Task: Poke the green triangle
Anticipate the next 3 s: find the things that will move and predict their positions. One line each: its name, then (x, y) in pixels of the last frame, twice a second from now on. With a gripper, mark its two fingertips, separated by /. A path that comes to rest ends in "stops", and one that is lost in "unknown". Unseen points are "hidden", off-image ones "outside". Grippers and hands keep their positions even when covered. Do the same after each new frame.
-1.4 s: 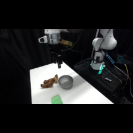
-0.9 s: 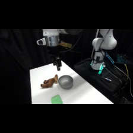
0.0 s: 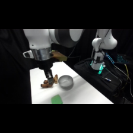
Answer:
black robot gripper: (51, 84)/(50, 81) (53, 91)/(53, 90) (56, 99)/(55, 98) (55, 99)/(55, 98) (53, 94)/(53, 93) (50, 84)/(50, 83) (48, 78)/(48, 77)

